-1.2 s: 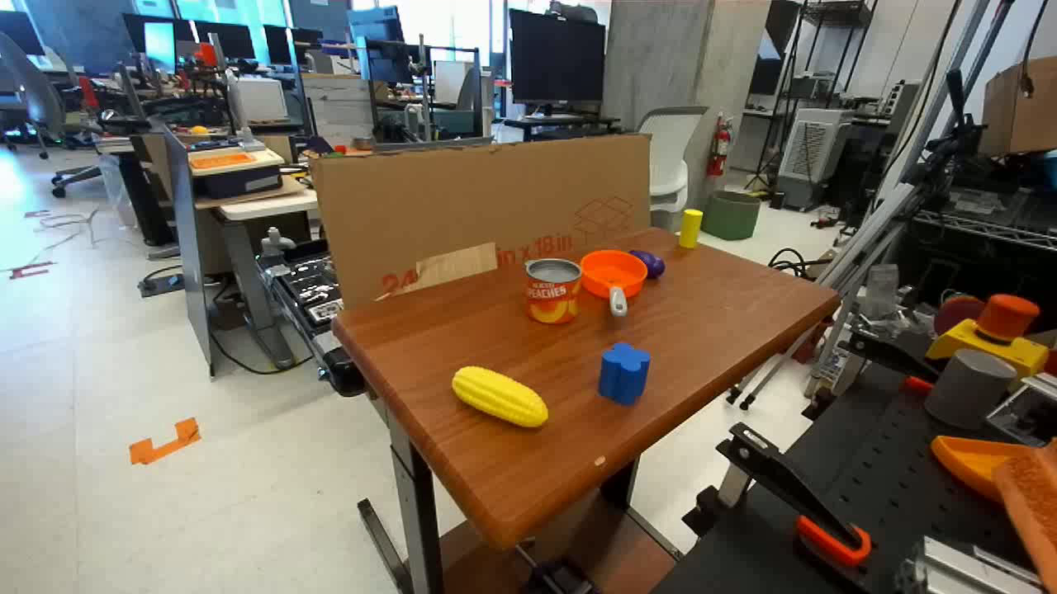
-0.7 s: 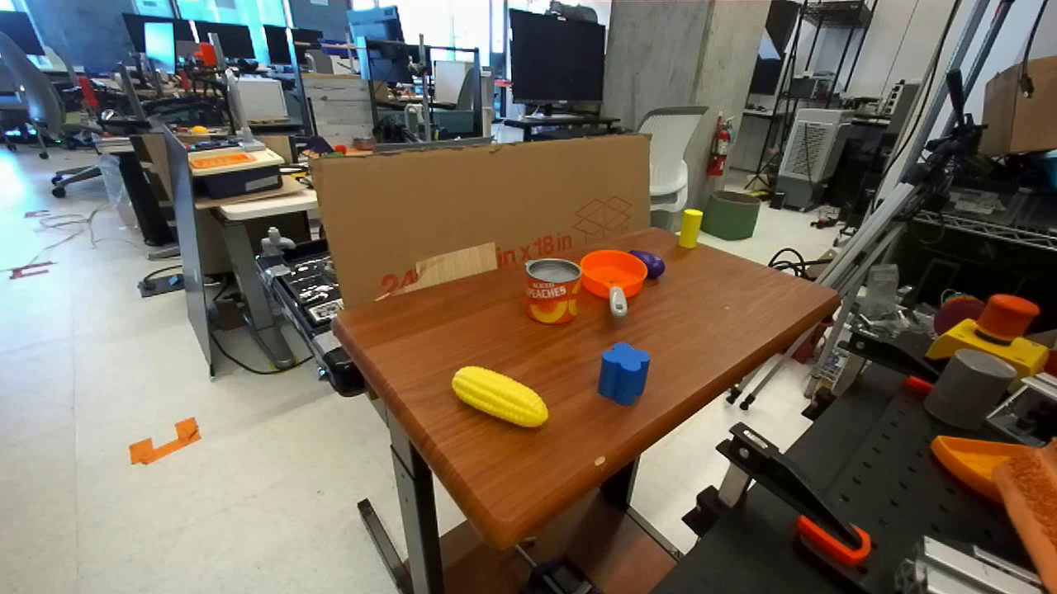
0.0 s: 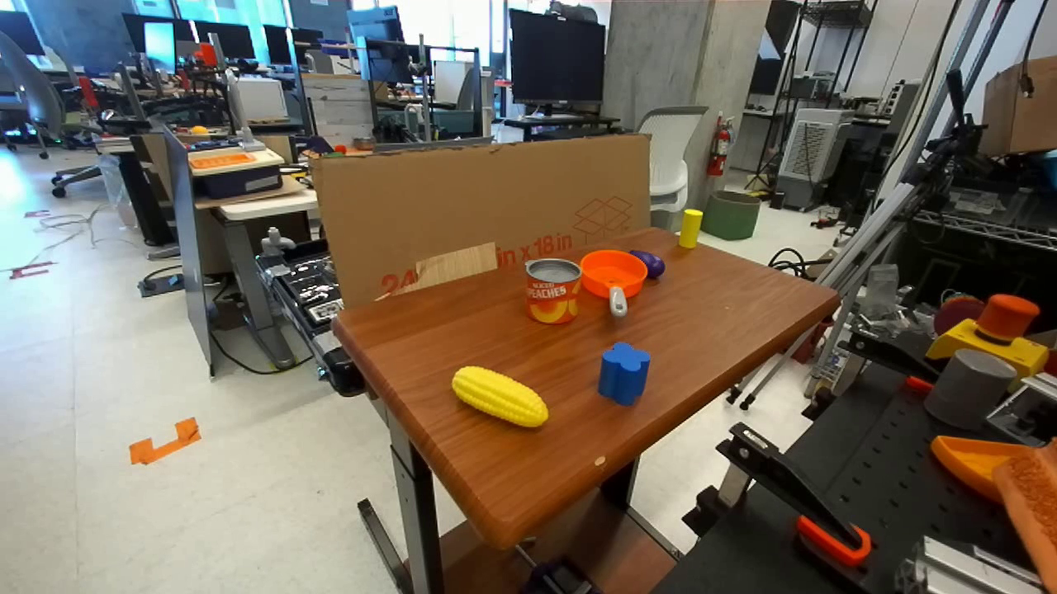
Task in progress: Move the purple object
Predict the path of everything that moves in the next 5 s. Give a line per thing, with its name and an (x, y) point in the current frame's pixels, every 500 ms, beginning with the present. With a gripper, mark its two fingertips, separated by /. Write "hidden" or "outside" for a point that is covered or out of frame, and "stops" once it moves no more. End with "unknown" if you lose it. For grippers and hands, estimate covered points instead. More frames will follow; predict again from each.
purple toy eggplant: (642, 264) (642, 264) (642, 264) (642, 264) (642, 264) (642, 264) (642, 264) (642, 264) (656, 259) (670, 254) (775, 226)
gripper: outside outside outside (713, 116)/(694, 93) (697, 179)/(673, 171) (687, 208)/(654, 204) (675, 230)/(638, 227) (680, 255)/(640, 254) (671, 266)/(649, 267) (678, 263)/(665, 265) (781, 235)/(770, 238)

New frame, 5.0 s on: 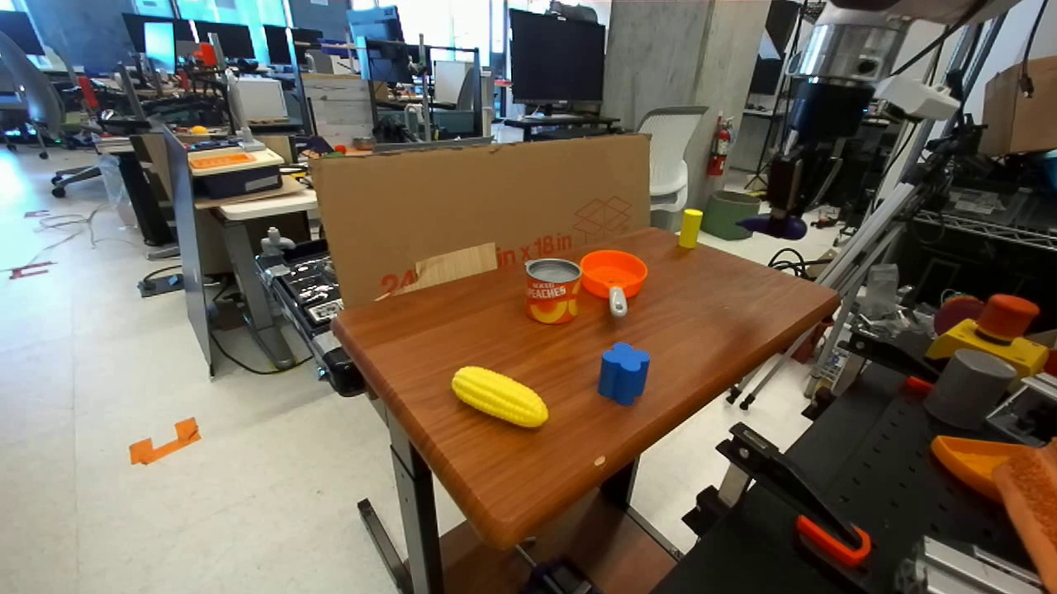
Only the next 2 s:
purple toy eggplant: (775, 226) (812, 234) (799, 254) (783, 273) (780, 279)
gripper: (781, 235)/(770, 238) (828, 240)/(818, 244) (812, 261)/(801, 265) (797, 278)/(785, 283) (803, 271)/(778, 282)

